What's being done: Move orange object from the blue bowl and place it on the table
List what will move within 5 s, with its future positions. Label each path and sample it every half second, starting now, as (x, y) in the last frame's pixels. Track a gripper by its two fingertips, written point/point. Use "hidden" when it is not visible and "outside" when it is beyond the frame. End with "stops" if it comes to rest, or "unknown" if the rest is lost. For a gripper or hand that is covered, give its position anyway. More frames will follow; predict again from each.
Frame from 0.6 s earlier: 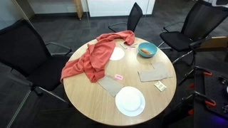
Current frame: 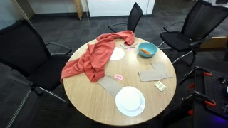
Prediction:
gripper: (226, 62)/outside (196, 36)/(192, 43) (176, 19)/(170, 23) (169, 20)/(164, 24) (168, 21)/(164, 26) (168, 22)/(163, 27) (162, 29)/(157, 34) (159, 36)/(153, 40) (152, 39)/(146, 43) (151, 42)/(145, 46) (153, 46)/(147, 50)

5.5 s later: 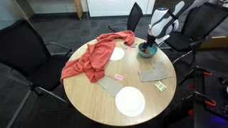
orange carrot-like stick: (145, 52) (145, 52) (145, 51) (146, 50) (148, 48) (147, 41) (142, 41) (136, 53) (129, 63) (126, 67) (124, 69)
gripper: (150, 47)/(145, 51) (148, 48)/(142, 52) (148, 49)/(141, 52) (147, 50)/(144, 52) (147, 48)/(145, 49) (146, 39)/(144, 39) (140, 39)/(138, 40) (132, 51)/(131, 52) (126, 61)/(125, 62) (123, 65)/(122, 66) (123, 66)/(121, 67)

